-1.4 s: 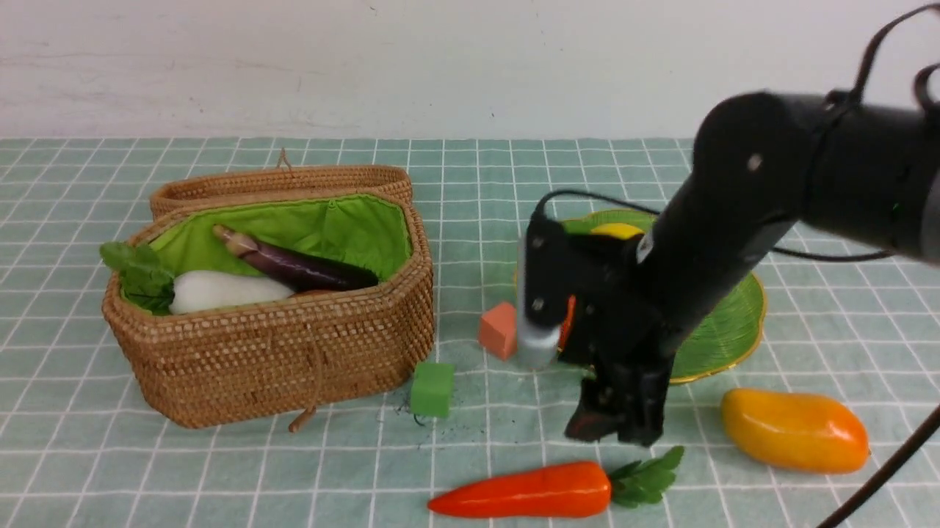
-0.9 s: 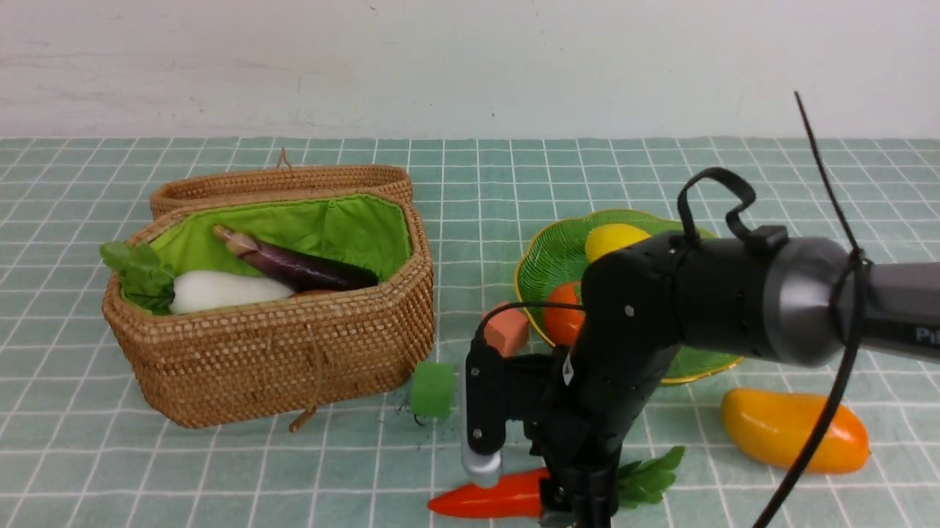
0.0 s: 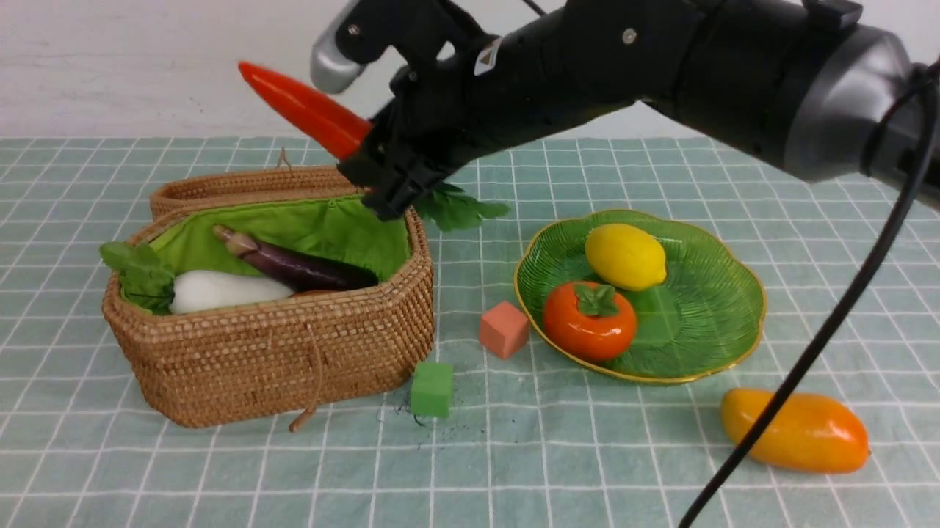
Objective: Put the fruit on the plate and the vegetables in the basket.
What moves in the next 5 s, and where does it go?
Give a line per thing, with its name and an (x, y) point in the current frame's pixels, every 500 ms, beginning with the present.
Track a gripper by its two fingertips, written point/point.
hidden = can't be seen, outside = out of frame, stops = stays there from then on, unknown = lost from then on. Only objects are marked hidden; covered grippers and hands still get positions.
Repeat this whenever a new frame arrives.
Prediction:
orange carrot with green leaves: (367, 150) (331, 203) (295, 256) (288, 267) stops
orange mango: (795, 430) (795, 430) (795, 430) (795, 430) (795, 430) (796, 436) (806, 449) (743, 227) (698, 290) (660, 289) (670, 290)
yellow lemon: (626, 255) (626, 255) (626, 255) (626, 255) (626, 255) (626, 255) (626, 255) (626, 255) (618, 252) (603, 246) (599, 246)
robot's right gripper: (351, 168)/(375, 130) (279, 228)/(311, 186) (292, 307)/(318, 239) (634, 351)/(670, 308) (826, 463)/(851, 410) (787, 463)/(806, 400) (781, 501)/(795, 458) (693, 253)/(744, 241) (662, 310)/(726, 307) (736, 223)/(781, 219) (896, 336)/(896, 336)

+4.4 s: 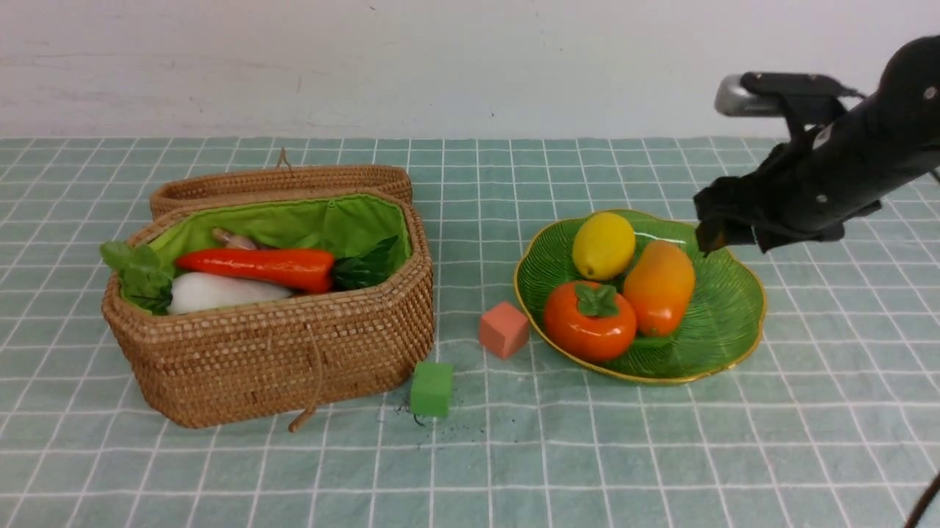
robot's right gripper: (700, 243)/(754, 240) (877, 288)/(877, 288) outside outside outside outside outside stops

